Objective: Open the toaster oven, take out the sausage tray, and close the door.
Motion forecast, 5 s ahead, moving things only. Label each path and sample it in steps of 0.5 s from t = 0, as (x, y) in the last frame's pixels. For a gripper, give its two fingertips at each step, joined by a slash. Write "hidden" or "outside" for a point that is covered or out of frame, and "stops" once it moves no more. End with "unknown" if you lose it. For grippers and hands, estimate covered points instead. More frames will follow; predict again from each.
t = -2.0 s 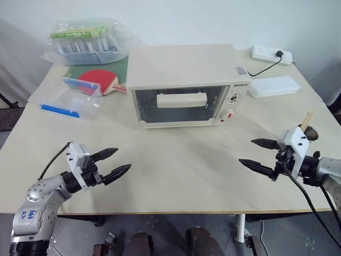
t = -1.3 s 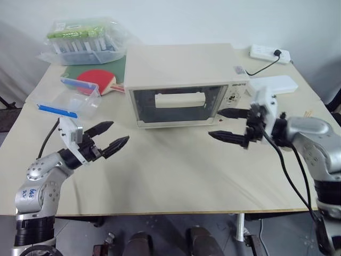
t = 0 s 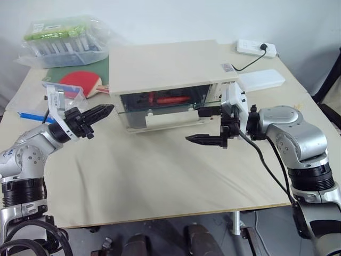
glass toaster oven door: (166, 118) (166, 122) (171, 129) (178, 138) (181, 149) (179, 149) (177, 149) (175, 149) stops
metal baking tray: (164, 97) (164, 97) (168, 97) (177, 98) (175, 98) (174, 97) (172, 97) (171, 97) stops
red sausage: (152, 94) (151, 94) (155, 94) (165, 94) (164, 94) (161, 93) (159, 93) (158, 93) stops
red sausage: (173, 99) (172, 99) (177, 99) (185, 100) (184, 100) (182, 99) (181, 99) (180, 99) (178, 99) stops
left gripper: (112, 105)/(115, 106) (125, 112)/(127, 114) (135, 121)/(136, 123) (144, 135)/(145, 136) (148, 150)/(148, 151) (148, 143)/(149, 145) (134, 134)/(142, 139) (123, 129)/(136, 135) stops
right gripper: (192, 112)/(185, 138) (193, 118)/(186, 144) (198, 136)/(194, 161) (217, 146)/(218, 175) (195, 105)/(183, 134) (174, 99)/(166, 115) (174, 98)/(169, 112) (174, 97)/(170, 109) (171, 102)/(169, 108) (170, 101)/(168, 104) (170, 101)/(169, 104)

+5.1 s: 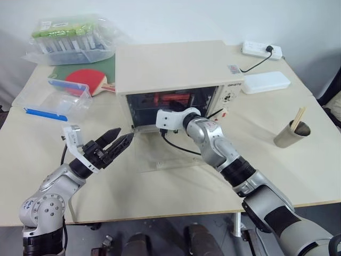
glass toaster oven door: (174, 150) (174, 150) (175, 150) (174, 151) (177, 151) (178, 151) (178, 151) (180, 150) (182, 149) (183, 149) (185, 149)
metal baking tray: (169, 95) (169, 99) (169, 102) (170, 107) (173, 113) (175, 119) (176, 120) (180, 123) (183, 132) (178, 136) (174, 141)
red sausage: (157, 94) (158, 98) (159, 101) (160, 105) (164, 112) (166, 116) (166, 117) (169, 120) (172, 130) (167, 134) (163, 140)
red sausage: (177, 97) (178, 101) (179, 105) (181, 111) (186, 117) (190, 123) (191, 127) (196, 133) (200, 141) (196, 143) (194, 146)
left gripper: (121, 128)/(134, 133) (122, 127)/(134, 132) (123, 126)/(135, 131) (125, 128)/(135, 132) (122, 128)/(131, 131) (122, 132)/(131, 136) (123, 132)/(132, 136) (129, 130)/(136, 133) (140, 129)/(142, 130) (146, 132)/(145, 136) (150, 140)/(148, 144)
right gripper: (170, 101)/(169, 105) (171, 105)/(170, 108) (172, 109)/(172, 112) (173, 116)/(173, 118) (176, 123)/(177, 126) (179, 129)/(179, 132) (179, 132)/(179, 136) (182, 137)/(184, 141) (186, 147)/(188, 150) (183, 151)/(186, 154) (181, 154)/(184, 158)

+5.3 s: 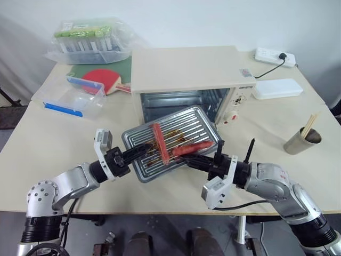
glass toaster oven door: (186, 149) (187, 149) (187, 149) (188, 150) (189, 150) (190, 150) (189, 150) (189, 137) (190, 120) (188, 110) (213, 109)
metal baking tray: (172, 143) (167, 150) (164, 157) (147, 165) (110, 178) (90, 183) (83, 178) (91, 178) (103, 179) (122, 179) (164, 185)
red sausage: (161, 143) (157, 150) (155, 158) (140, 167) (108, 181) (95, 179) (100, 168) (110, 167) (120, 168) (136, 169) (181, 183)
red sausage: (193, 148) (189, 150) (188, 154) (170, 155) (140, 161) (123, 164) (116, 159) (122, 159) (132, 161) (148, 163) (189, 183)
left gripper: (152, 145)/(150, 149) (150, 152)/(149, 155) (148, 162)/(148, 164) (133, 173)/(134, 176) (100, 191)/(102, 193) (81, 198)/(83, 199) (74, 194)/(76, 196) (82, 193)/(84, 194) (94, 192)/(96, 193) (110, 188)/(112, 190) (147, 186)/(147, 189)
right gripper: (180, 156)/(183, 160) (191, 151)/(195, 164) (207, 145)/(211, 169) (221, 134)/(222, 159) (229, 129)/(228, 151) (232, 146)/(231, 152) (230, 151)/(230, 153) (229, 144)/(229, 146) (229, 135)/(229, 137) (231, 140)/(231, 142) (238, 145)/(238, 147)

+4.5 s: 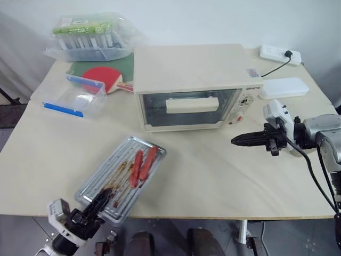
glass toaster oven door: (188, 110) (213, 109) (230, 106) (230, 104) (225, 102) (223, 102) (214, 102) (216, 102) (222, 103) (227, 104) (226, 104)
metal baking tray: (122, 179) (164, 185) (185, 182) (183, 177) (175, 172) (168, 162) (164, 159) (183, 161) (200, 159) (216, 157) (213, 160)
red sausage: (136, 169) (181, 183) (200, 183) (198, 175) (191, 167) (185, 156) (173, 146) (191, 149) (209, 153) (227, 157) (230, 169)
red sausage: (148, 163) (189, 183) (207, 187) (206, 179) (199, 169) (193, 157) (181, 147) (208, 160) (222, 165) (237, 170) (235, 175)
left gripper: (110, 188)/(112, 190) (147, 186)/(147, 189) (164, 180)/(164, 182) (163, 176)/(163, 179) (156, 173)/(157, 176) (150, 166)/(151, 169) (148, 164)/(149, 166) (163, 162)/(163, 164) (179, 157)/(178, 159) (195, 152)/(194, 154) (201, 148)/(192, 156)
right gripper: (231, 140)/(231, 142) (238, 145)/(238, 147) (239, 148)/(239, 150) (238, 147)/(238, 149) (238, 145)/(238, 147) (240, 145)/(240, 147) (239, 145)/(239, 147) (248, 150)/(248, 153) (255, 154)/(255, 156) (261, 157)/(261, 159) (261, 155)/(261, 157)

